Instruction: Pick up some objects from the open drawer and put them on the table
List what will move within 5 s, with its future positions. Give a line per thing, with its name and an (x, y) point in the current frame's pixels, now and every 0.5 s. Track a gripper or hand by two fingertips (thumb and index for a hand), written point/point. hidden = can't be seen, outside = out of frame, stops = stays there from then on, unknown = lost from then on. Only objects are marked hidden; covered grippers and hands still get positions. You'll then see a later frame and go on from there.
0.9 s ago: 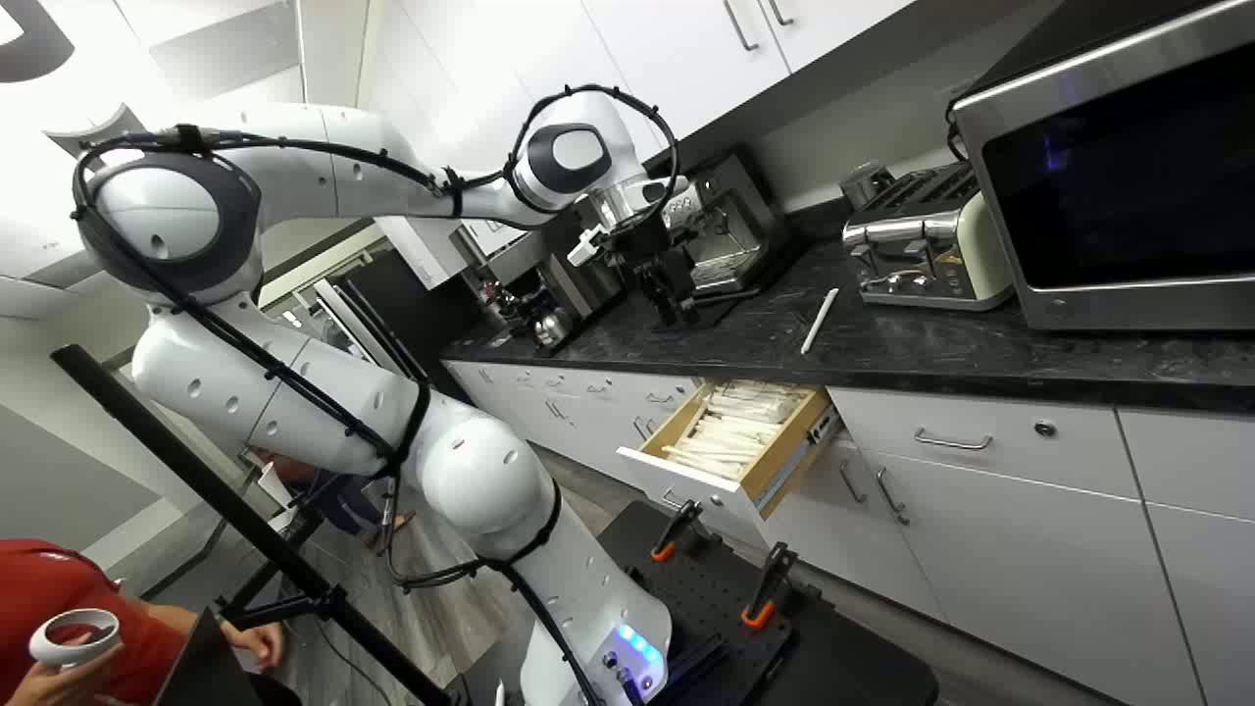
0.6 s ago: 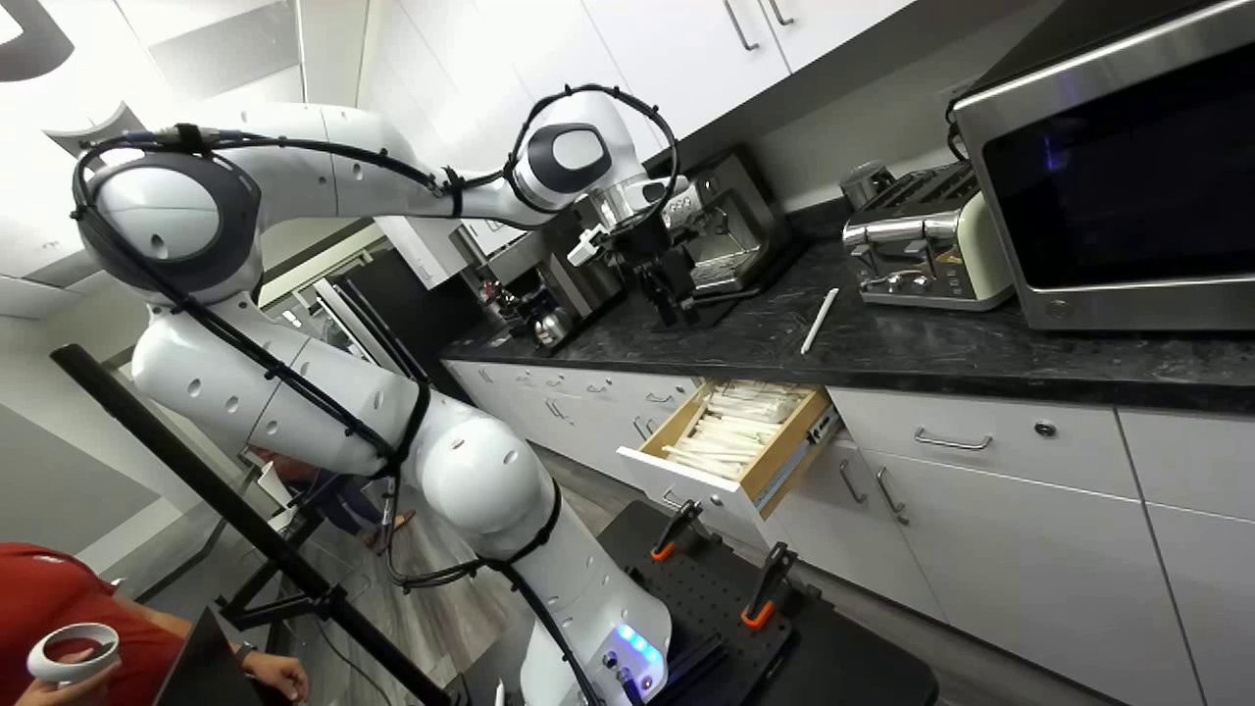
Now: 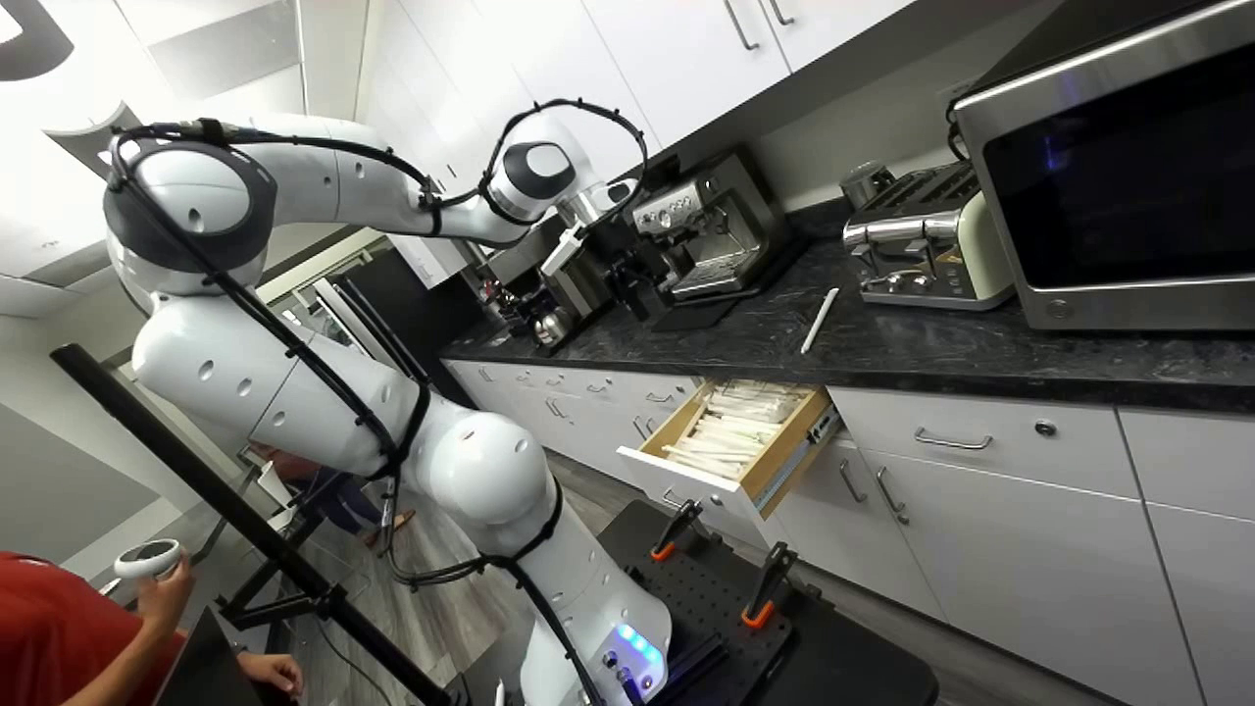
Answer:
white VR controller: (153, 573) (54, 638) (151, 675) (105, 650) (98, 665) (77, 651) (61, 645) (83, 679) (109, 682) (99, 680) (90, 679)
hand on the left: (151, 575)/(186, 559) (44, 652)/(101, 629) (143, 688)/(173, 686) (99, 650)/(152, 630) (90, 669)/(143, 637) (71, 655)/(124, 627) (57, 649)/(110, 623) (79, 686)/(129, 658) (106, 690)/(154, 663) (96, 688)/(143, 661) (86, 686)/(133, 659)
gripper: (673, 304)/(647, 318) (658, 310)/(627, 329) (673, 308)/(641, 336) (705, 324)/(673, 354) (704, 332)/(672, 362) (711, 364)/(685, 393) (708, 376)/(686, 403) (725, 389)/(704, 416) (740, 411)/(723, 434) (745, 422)/(733, 438) (744, 431)/(741, 435)

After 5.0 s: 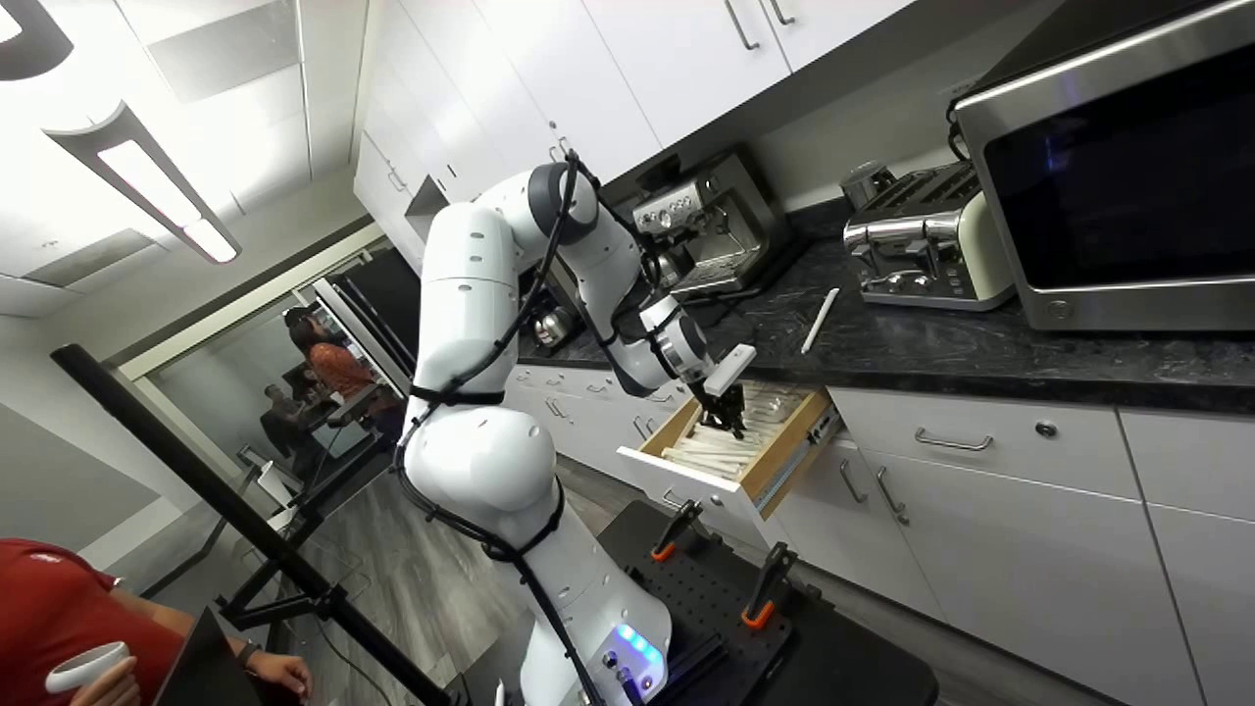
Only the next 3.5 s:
white wrapped utensil: (733, 433) (725, 407) (717, 381) (720, 350) (731, 316) (751, 302) (773, 313) (784, 320)
white wrapped utensil: (730, 437) (721, 411) (713, 385) (717, 354) (729, 320) (748, 306) (764, 321) (771, 329)
white VR controller: (90, 679) (56, 657) (22, 636) (46, 619) (109, 605) (156, 601) (128, 593) (106, 586)
hand on the left: (86, 686)/(133, 659) (51, 663)/(96, 640) (16, 639)/(58, 621) (40, 621)/(82, 604) (104, 606)/(148, 589) (150, 604)/(197, 585) (123, 595)/(176, 573) (102, 588)/(157, 565)
gripper: (744, 431)/(741, 435) (737, 423)/(737, 424) (725, 381)/(724, 382) (722, 373)/(722, 374) (731, 329)/(731, 330) (758, 295)/(758, 296) (777, 312)/(771, 323) (775, 288)/(759, 319)

